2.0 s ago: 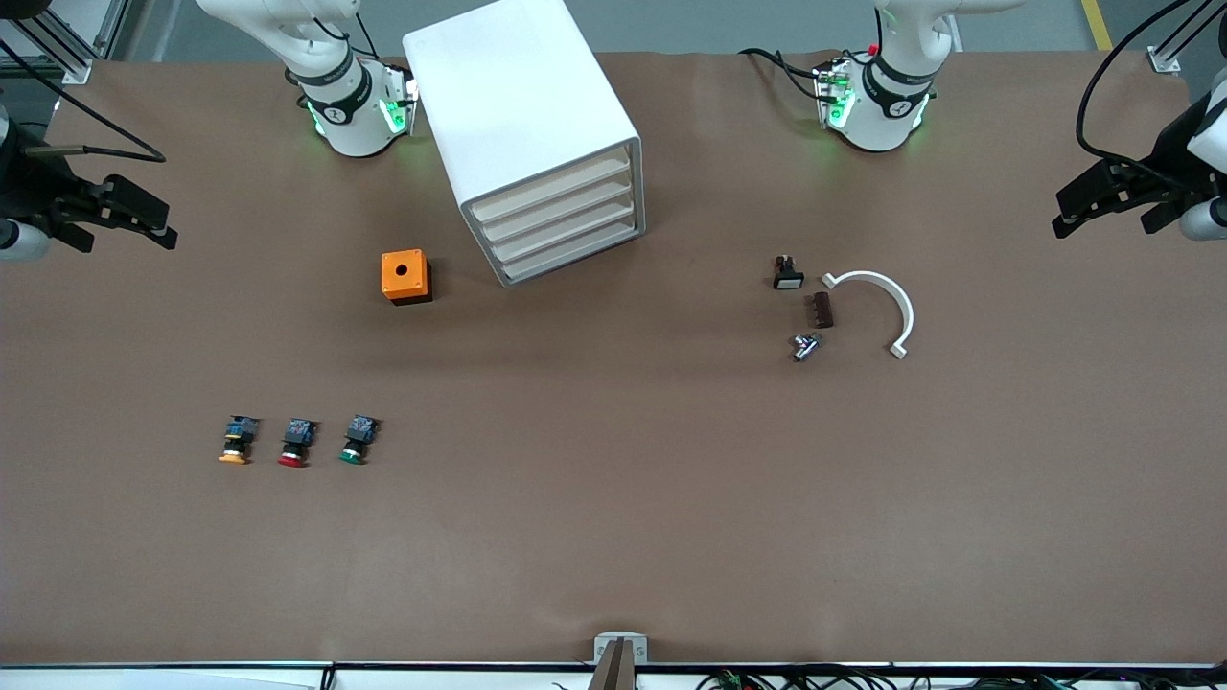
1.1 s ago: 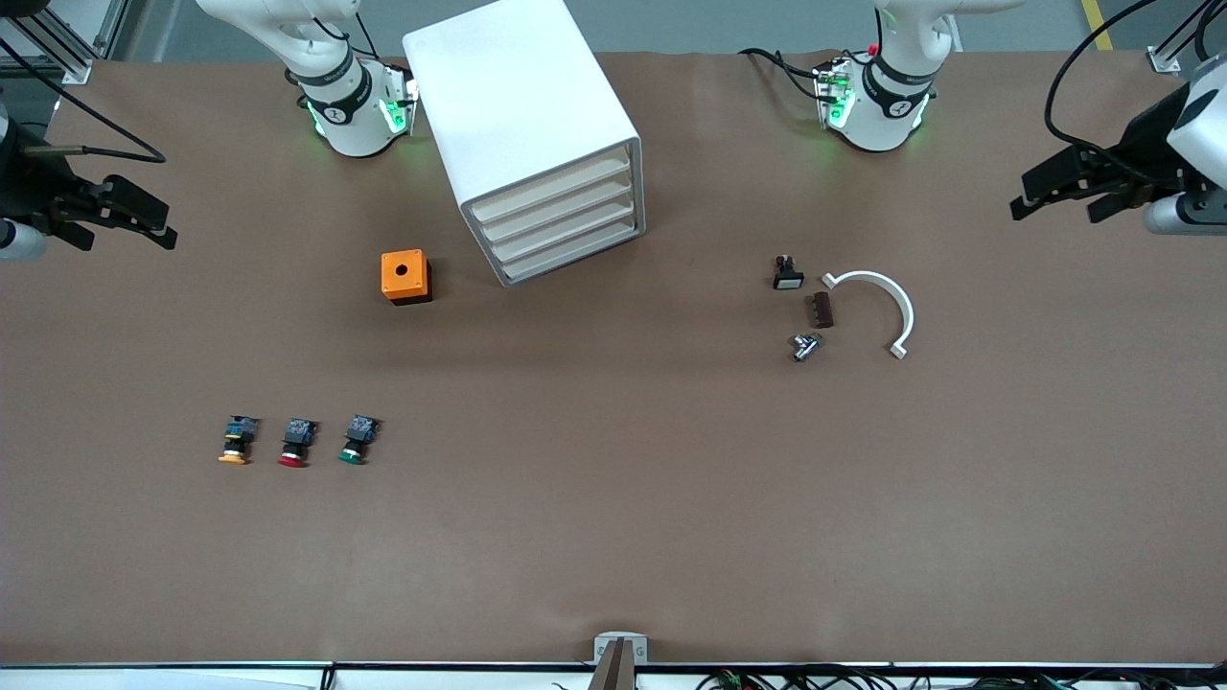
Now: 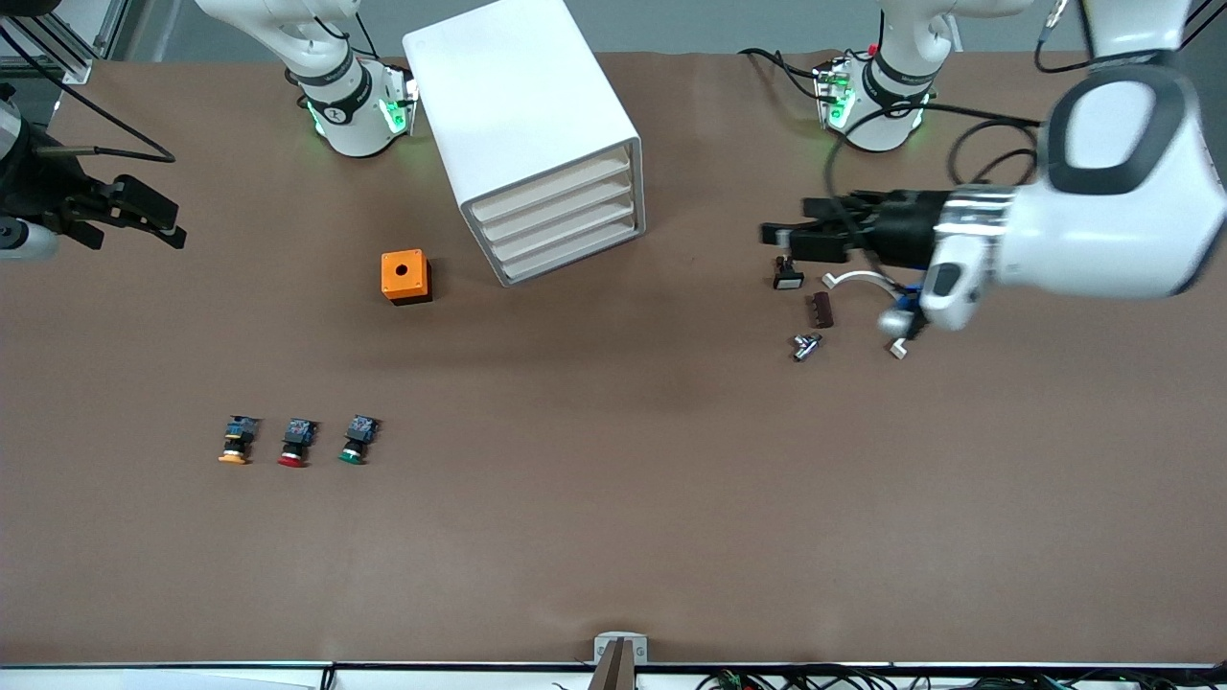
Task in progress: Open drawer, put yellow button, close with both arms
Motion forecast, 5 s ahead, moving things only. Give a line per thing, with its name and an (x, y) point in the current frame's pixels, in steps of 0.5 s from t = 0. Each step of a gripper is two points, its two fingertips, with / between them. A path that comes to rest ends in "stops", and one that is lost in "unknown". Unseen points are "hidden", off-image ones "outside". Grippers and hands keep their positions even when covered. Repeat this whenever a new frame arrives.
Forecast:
yellow push button: (238, 439) (238, 439) (238, 439) (238, 439) (238, 439) (238, 439) (238, 439) (238, 439) (238, 437) (225, 427) (247, 388)
white cabinet drawer: (531, 140) (531, 140) (531, 140) (531, 140) (531, 140) (531, 140) (531, 140) (531, 140) (534, 145) (550, 177) (564, 205)
robot's left gripper: (759, 233)/(797, 208) (659, 263)/(696, 208) (650, 281)/(666, 225) (631, 255)/(636, 207) (601, 220)/(600, 188) (593, 206)/(592, 184) (581, 186)/(579, 164) (575, 167)/(574, 159) (575, 166)/(574, 163) (591, 193)/(591, 190) (613, 229)/(612, 226)
robot's right gripper: (105, 242)/(181, 241) (104, 242)/(180, 241) (97, 242)/(173, 242) (127, 308)/(197, 310) (145, 379)/(210, 383) (172, 421)/(226, 426) (206, 425)/(255, 429) (222, 424)/(269, 428) (239, 427)/(257, 429) (233, 422)/(250, 424) (231, 375)/(249, 381)

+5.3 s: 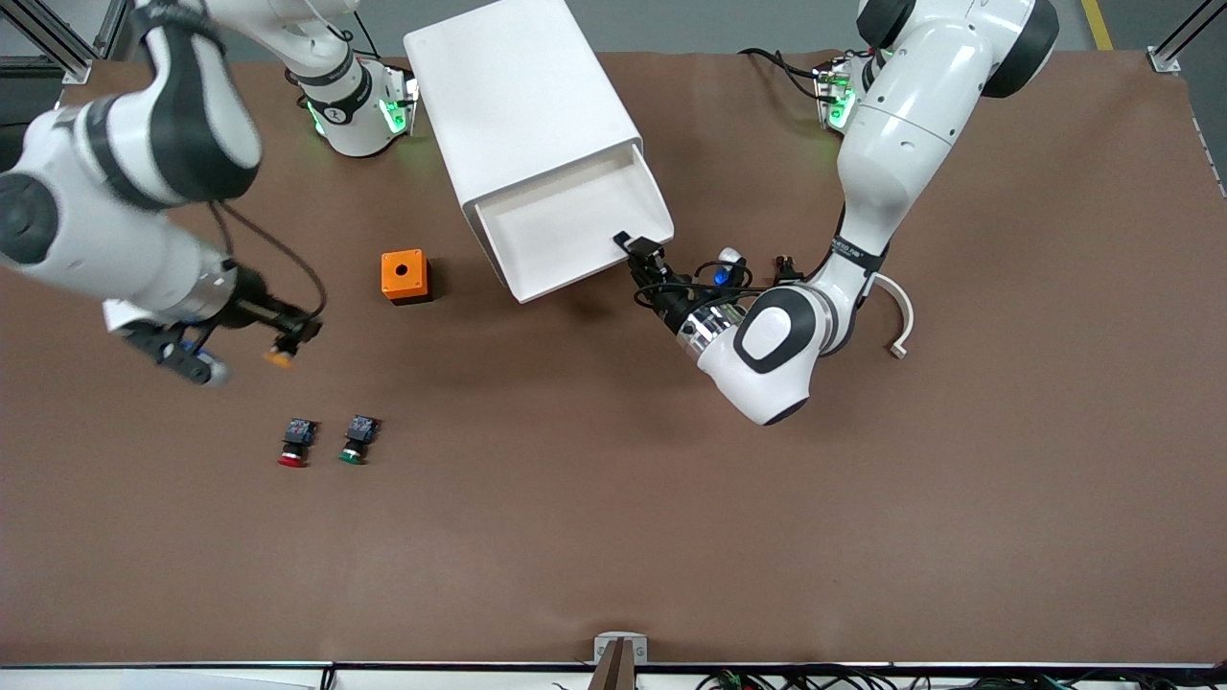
yellow push button: (286, 343) (414, 266) (511, 242) (571, 228) (592, 221) (598, 219) (597, 220) (596, 220) hidden hidden hidden
white cabinet drawer: (569, 217) (569, 217) (569, 217) (569, 217) (569, 217) (569, 217) (569, 217) (569, 217) (569, 216) (556, 189) (539, 155)
robot's left gripper: (617, 240)/(616, 235) (615, 277)/(623, 239) (632, 325)/(663, 273) (654, 354)/(696, 312) (673, 367)/(721, 332) (658, 363)/(711, 334) (647, 357)/(700, 331) (602, 317)/(658, 298) (577, 288)/(632, 271) (555, 264)/(608, 245) (535, 240)/(585, 217)
robot's right gripper: (298, 318)/(316, 328) (438, 240)/(454, 254) (540, 214)/(553, 228) (585, 218)/(596, 232) (610, 204)/(620, 219) (594, 194)/(621, 232) (468, 226)/(522, 259) (282, 271)/(351, 278) (152, 295)/(225, 292) (114, 303)/(188, 307) (112, 295)/(184, 301)

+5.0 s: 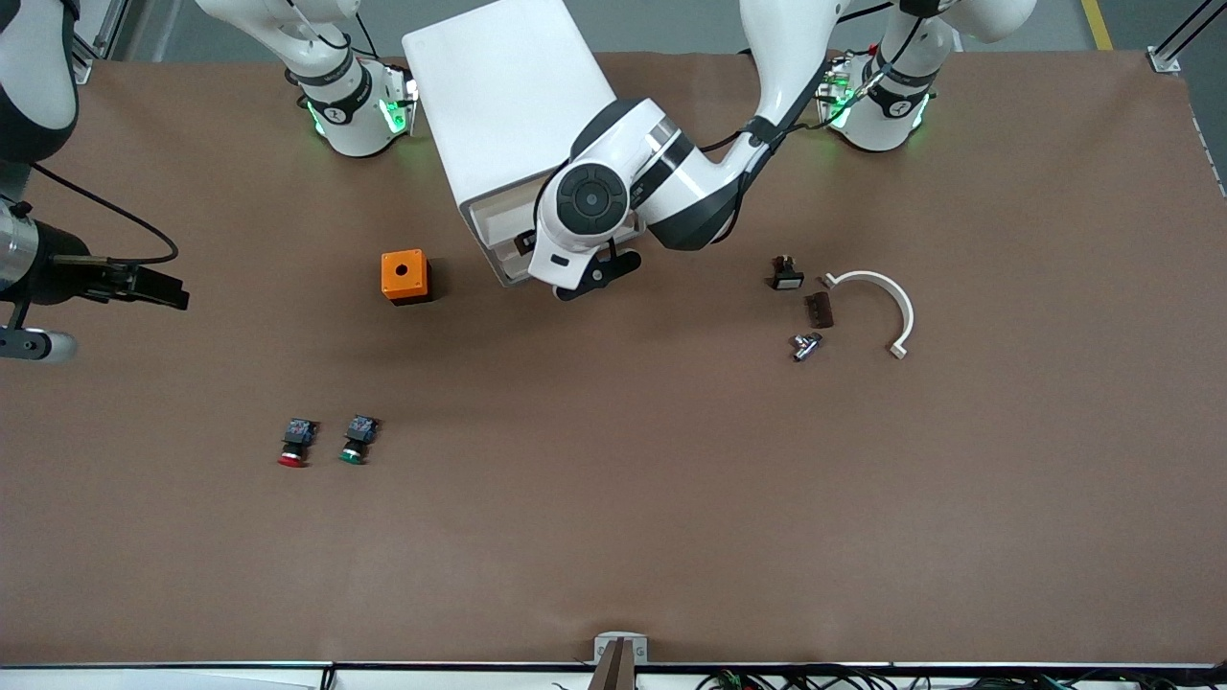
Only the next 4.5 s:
robot's left gripper: (535, 240)/(585, 217) (522, 220)/(570, 194) (521, 217)/(568, 191) (536, 253)/(585, 221) (699, 232)/(760, 209) (930, 240)/(995, 230) (1006, 294)/(1070, 287) (1045, 281)/(1122, 278) (1056, 284)/(1136, 282) (1048, 272)/(1129, 272)
robot's right gripper: (112, 295)/(184, 301) (115, 289)/(184, 295) (92, 284)/(163, 290) (100, 286)/(175, 290) (84, 288)/(160, 294) (60, 273)/(138, 279) (74, 263)/(151, 269) (77, 259)/(154, 263) stops

